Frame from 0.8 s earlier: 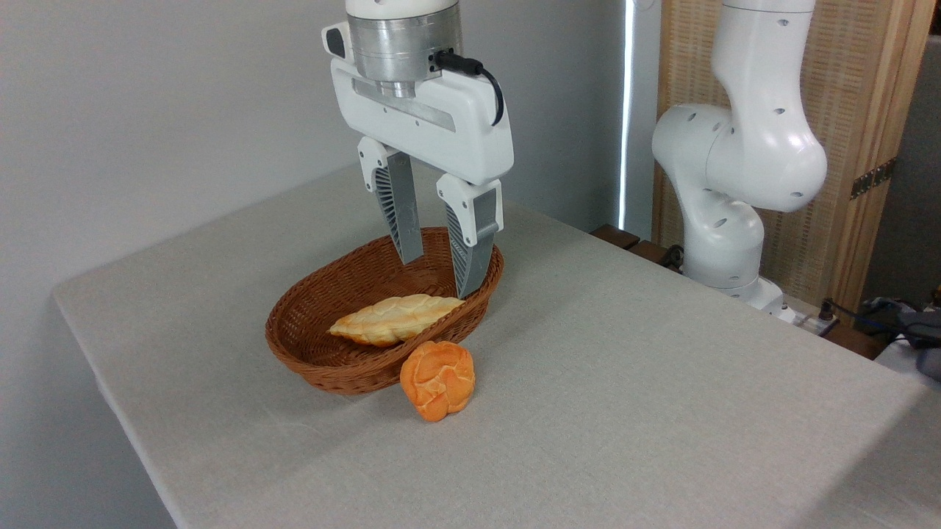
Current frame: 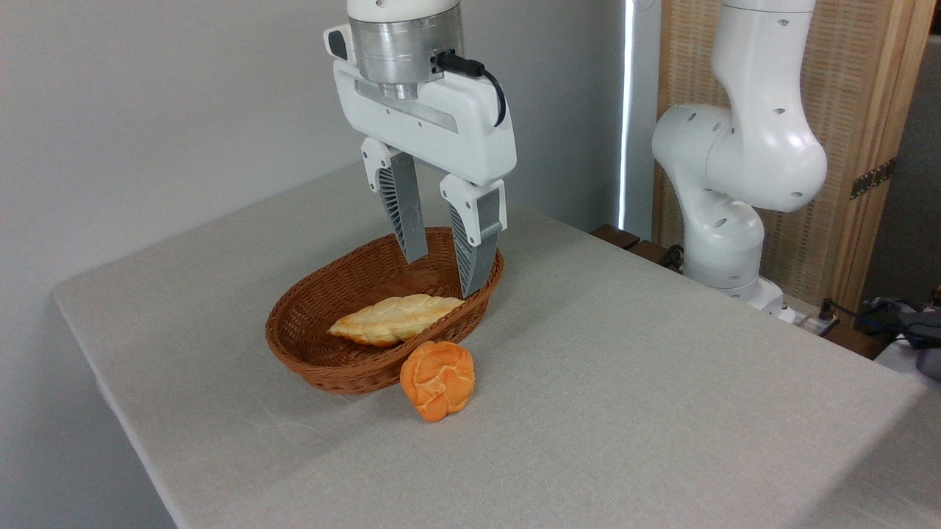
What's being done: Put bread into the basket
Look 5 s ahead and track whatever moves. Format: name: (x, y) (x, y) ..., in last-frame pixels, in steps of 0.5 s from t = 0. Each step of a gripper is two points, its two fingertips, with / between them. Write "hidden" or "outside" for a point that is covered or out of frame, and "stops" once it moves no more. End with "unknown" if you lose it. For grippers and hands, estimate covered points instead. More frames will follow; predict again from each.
round orange bread roll: (438, 381) (438, 381) (438, 381) (438, 381) (438, 381) (438, 381) (438, 381) (438, 381) (436, 383) (438, 367) (408, 322)
white gripper with gray fingers: (469, 295)/(415, 260) (469, 295)/(415, 260) (465, 296)/(414, 261) (446, 312)/(424, 276) (426, 349)/(438, 306) (407, 391)/(453, 339) (418, 398)/(463, 345) (419, 402)/(464, 347) (428, 391)/(454, 356) (437, 368)/(457, 339) (409, 322)/(412, 299)

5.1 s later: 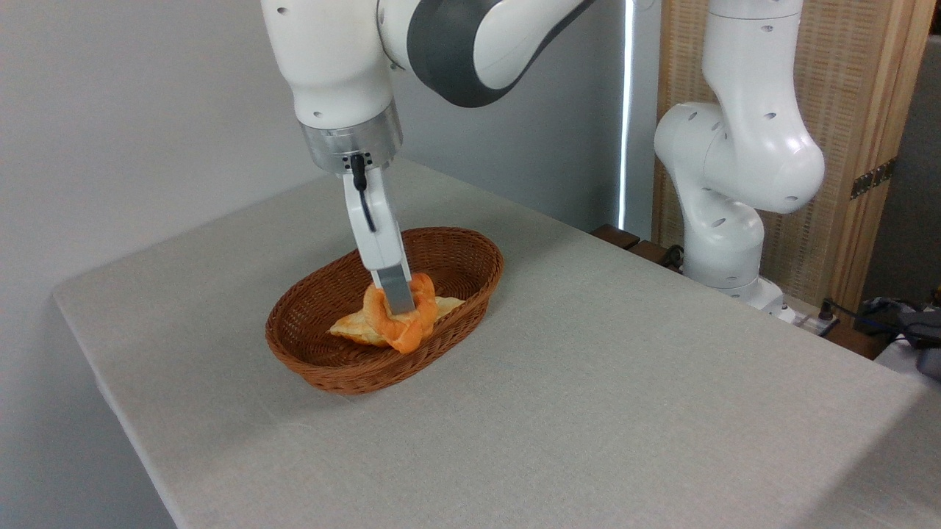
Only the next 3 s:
round orange bread roll: (400, 312) (363, 328) (363, 341) stops
white gripper with gray fingers: (401, 312)/(400, 291) (400, 301)/(381, 270) (410, 307)/(375, 269) (428, 304)/(378, 263) (448, 316)/(391, 273) stops

